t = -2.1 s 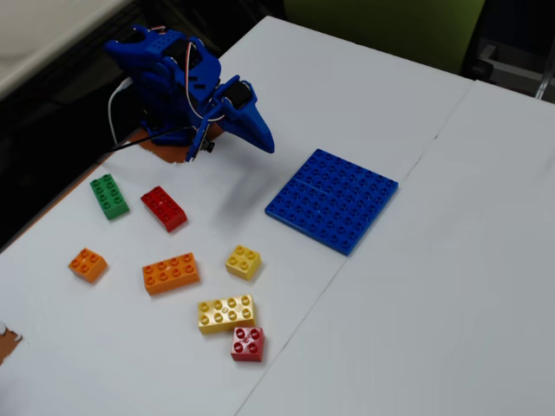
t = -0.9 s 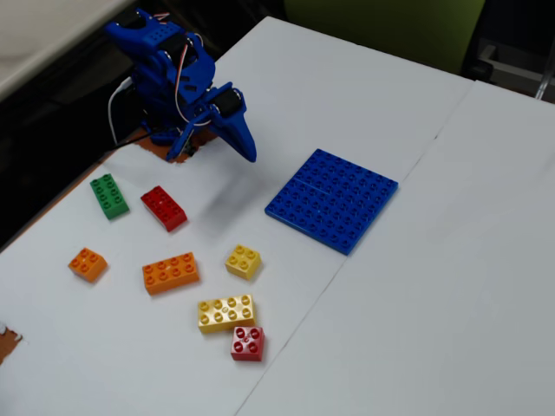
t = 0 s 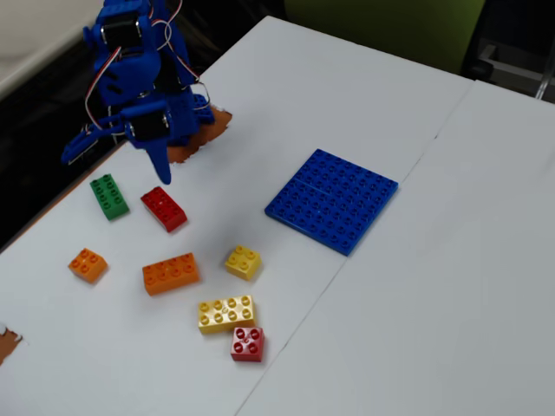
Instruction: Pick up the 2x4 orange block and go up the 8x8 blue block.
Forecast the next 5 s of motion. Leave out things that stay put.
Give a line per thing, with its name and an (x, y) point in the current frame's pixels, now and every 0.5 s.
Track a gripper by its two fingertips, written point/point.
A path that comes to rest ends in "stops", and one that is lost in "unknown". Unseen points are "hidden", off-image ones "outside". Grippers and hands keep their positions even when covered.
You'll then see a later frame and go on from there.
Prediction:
orange 2x4 block: (171, 274) (171, 274) (171, 274) (171, 274) (178, 263) stops
gripper: (169, 182)/(169, 182) (144, 241)/(144, 246) (145, 255)/(144, 270) (152, 272)/(151, 294) (163, 256)/(166, 280) (150, 249)/(148, 275) (165, 254)/(163, 284) (165, 238)/(162, 268) (179, 237)/(173, 277) (177, 245)/(166, 276) (173, 254)/(164, 280)

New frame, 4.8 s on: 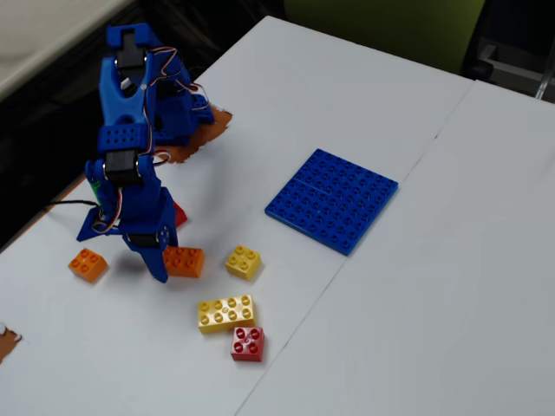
orange 2x4 block: (176, 262) (174, 265) (174, 263) (200, 221) (226, 179) (266, 172) (295, 174) (306, 165) (314, 160) stops
gripper: (173, 250)/(163, 277) (177, 254)/(169, 279) (178, 254)/(173, 271) (175, 234)/(177, 251) (216, 182)/(227, 192) (269, 162)/(286, 168) (282, 192)/(303, 188) (300, 194)/(316, 182) (310, 172)/(324, 159) stops

